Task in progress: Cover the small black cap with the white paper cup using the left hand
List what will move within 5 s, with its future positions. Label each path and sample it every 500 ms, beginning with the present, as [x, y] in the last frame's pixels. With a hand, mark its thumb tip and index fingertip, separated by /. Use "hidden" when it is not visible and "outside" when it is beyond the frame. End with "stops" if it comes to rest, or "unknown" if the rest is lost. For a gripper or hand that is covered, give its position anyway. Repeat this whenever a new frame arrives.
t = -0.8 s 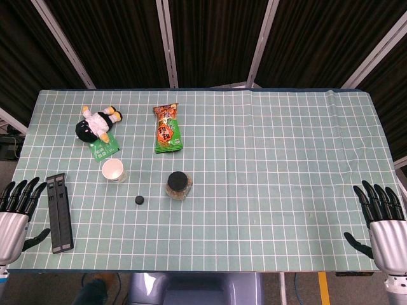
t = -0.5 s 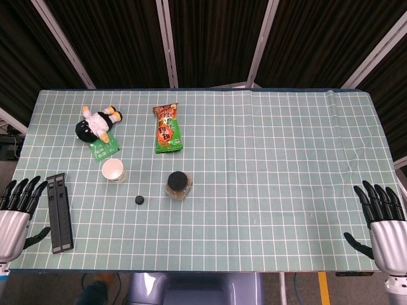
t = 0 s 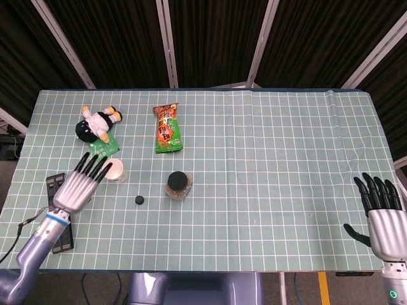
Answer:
white paper cup: [114, 171] [114, 171] [114, 171] [117, 169] [113, 170] [111, 171] [110, 172] [110, 172] [110, 172] [116, 175] [125, 173]
left robot hand: [91, 198]/[111, 164] [106, 187]/[121, 163] [117, 179]/[126, 162] [114, 177]/[114, 160] [113, 177]/[105, 163] [109, 180]/[99, 146] [106, 184]/[114, 146] [115, 184]/[125, 155] [116, 183]/[125, 161] [120, 184]/[124, 164] [129, 180]/[125, 162]

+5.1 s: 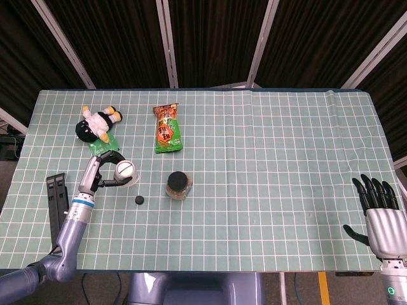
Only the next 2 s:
white paper cup: [127, 173] [137, 186] [141, 194] stops
left robot hand: [131, 179]/[125, 161] [141, 191]/[135, 173] [143, 197]/[138, 175] [132, 196]/[120, 155] [111, 194]/[97, 148]

